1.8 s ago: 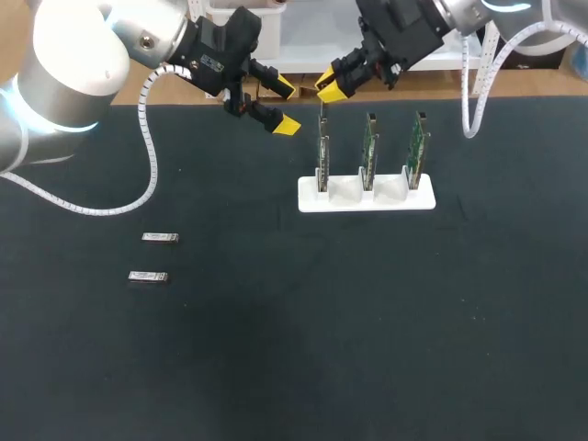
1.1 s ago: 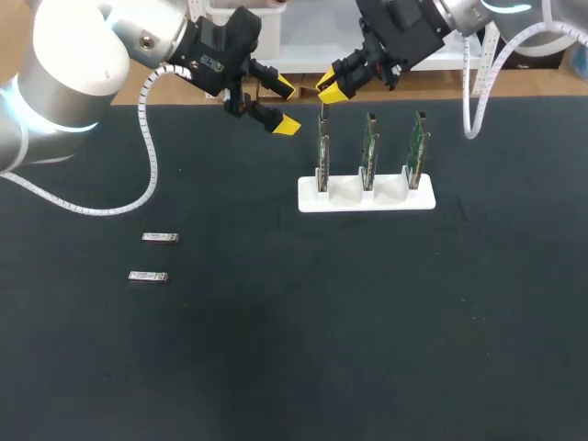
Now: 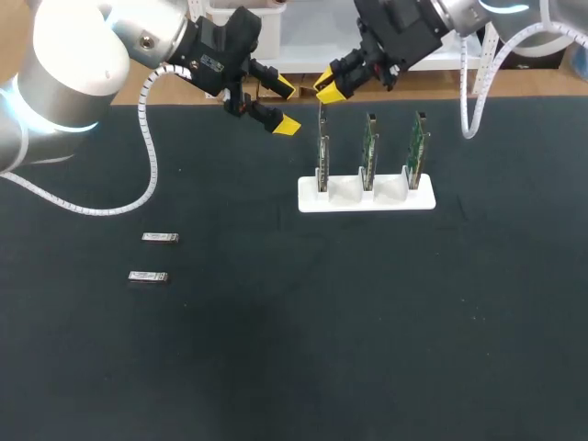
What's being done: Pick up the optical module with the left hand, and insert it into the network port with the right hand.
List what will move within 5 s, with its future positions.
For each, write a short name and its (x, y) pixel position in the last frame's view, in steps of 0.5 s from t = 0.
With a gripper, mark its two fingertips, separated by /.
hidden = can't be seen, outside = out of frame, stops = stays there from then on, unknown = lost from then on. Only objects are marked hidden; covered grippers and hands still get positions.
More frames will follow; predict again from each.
robot's right gripper: (320, 96)/(318, 90) (321, 99)/(320, 93) (322, 104)/(320, 99) (321, 106)/(319, 99) (323, 116)/(315, 83) (329, 105)/(320, 69) (340, 95)/(332, 58) (335, 86)/(331, 73) (325, 82)/(325, 82) (318, 84)/(318, 84) (318, 87)/(318, 87)

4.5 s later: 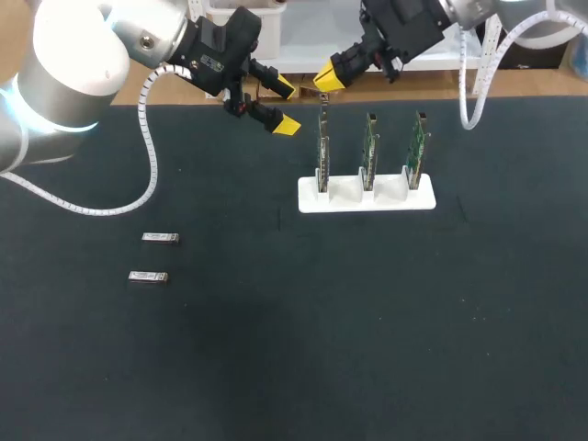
silver optical module: (324, 109) (324, 113) (324, 117) (324, 120) stops
robot's right gripper: (318, 84)/(318, 84) (318, 87)/(318, 87) (317, 96)/(317, 96) (318, 105)/(318, 104) (319, 107)/(319, 107) (319, 109)/(319, 109) (318, 108)/(318, 108) stops

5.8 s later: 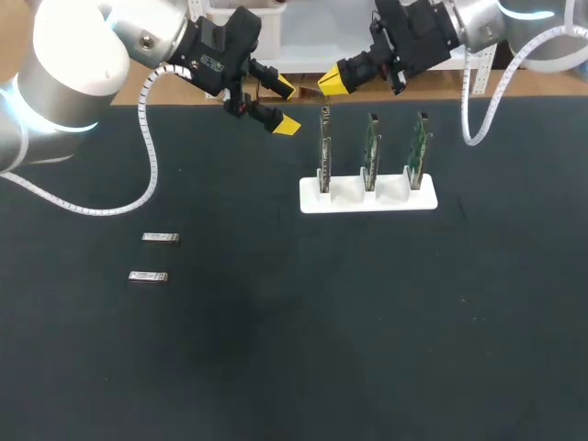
robot's right gripper: (322, 87)/(321, 87) (330, 68)/(330, 68) (336, 69)/(336, 69) (338, 68)/(338, 68) (346, 65)/(346, 65) (364, 61)/(364, 60) (382, 58)/(382, 58) (389, 62)/(389, 62) (392, 64)/(392, 64) stops

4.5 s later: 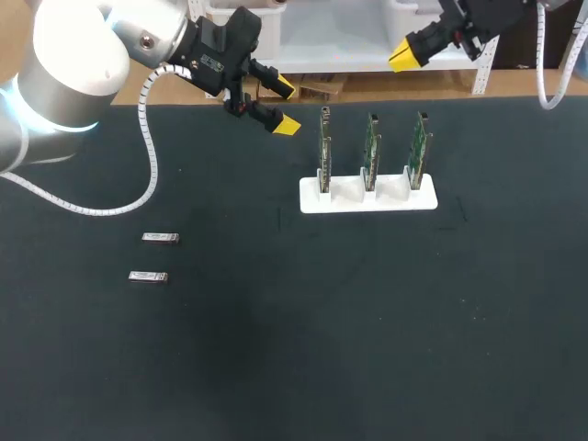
robot's left gripper: (291, 94)/(295, 128) (291, 94)/(295, 128) (291, 94)/(295, 128) (291, 94)/(295, 128) (280, 104)/(280, 135) (246, 122)/(237, 150) (230, 136)/(225, 162) (229, 136)/(224, 163) (233, 153)/(223, 183) (192, 181)/(190, 208) (160, 198)/(158, 226)
robot's right gripper: (391, 65)/(391, 65) (391, 68)/(389, 61) (396, 82)/(384, 48) stops

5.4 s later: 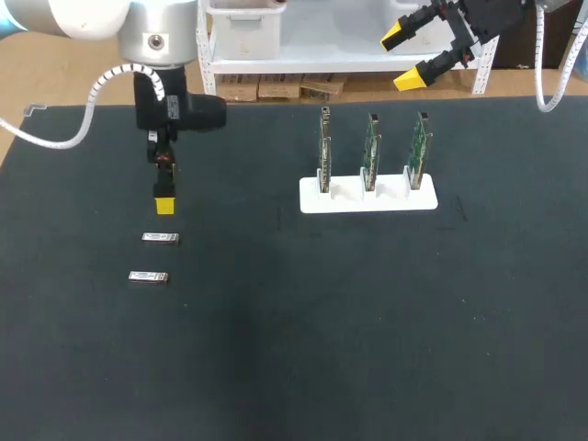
robot's left gripper: (167, 184)/(165, 210) (168, 167)/(164, 199) (157, 175)/(152, 210) (137, 196)/(131, 231) (144, 209)/(137, 243) (147, 206)/(140, 239) (156, 207)/(149, 243) (142, 210)/(137, 246) (146, 211)/(142, 248) (149, 215)/(146, 250) (155, 214)/(150, 248)

